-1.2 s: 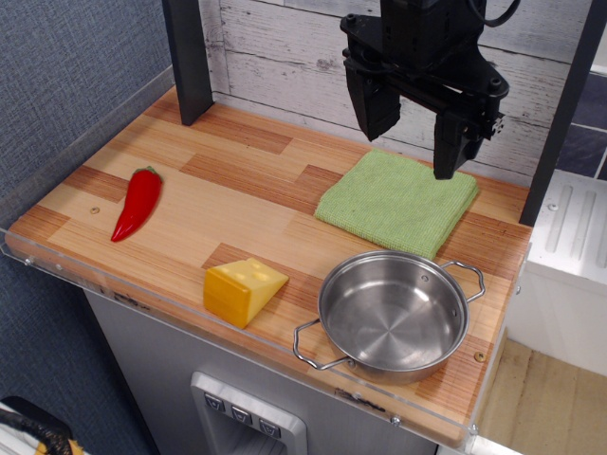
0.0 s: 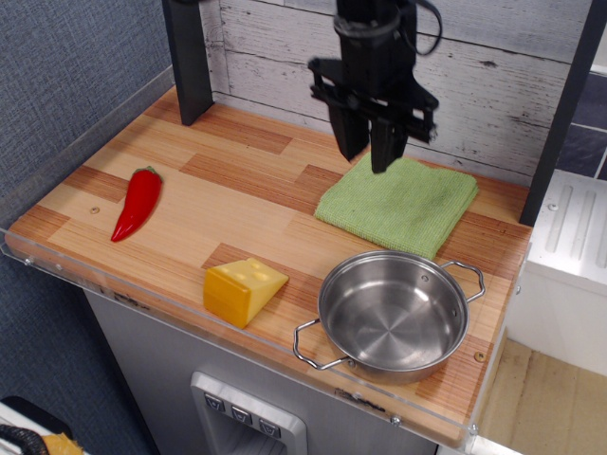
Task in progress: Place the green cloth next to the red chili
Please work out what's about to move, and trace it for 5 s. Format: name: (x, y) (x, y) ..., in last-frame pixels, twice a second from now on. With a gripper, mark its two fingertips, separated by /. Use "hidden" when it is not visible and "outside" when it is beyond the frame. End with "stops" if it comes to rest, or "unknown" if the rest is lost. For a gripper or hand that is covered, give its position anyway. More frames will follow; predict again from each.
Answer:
green cloth: (397, 203) (397, 203) (390, 201) (367, 197) (323, 198) (278, 199) (255, 201) (239, 204) (229, 206) stops
black robot gripper: (352, 156)/(382, 170) (377, 186)/(387, 190) (375, 201)/(384, 205) (350, 202)/(359, 206) (305, 201)/(315, 205) (260, 200)/(269, 204) (238, 203)/(247, 207) (222, 208)/(231, 212) (209, 196)/(224, 203) (202, 162)/(233, 176) (221, 131)/(264, 150)

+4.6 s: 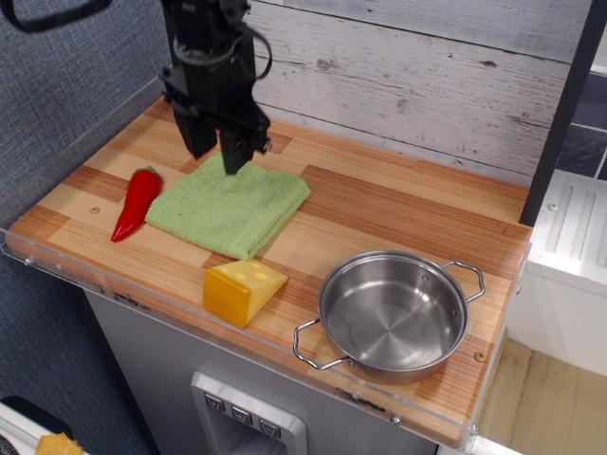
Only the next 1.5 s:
black robot gripper: (200, 155)/(234, 171) (226, 125)/(272, 145) (251, 95)/(310, 119) (277, 65)/(347, 93)

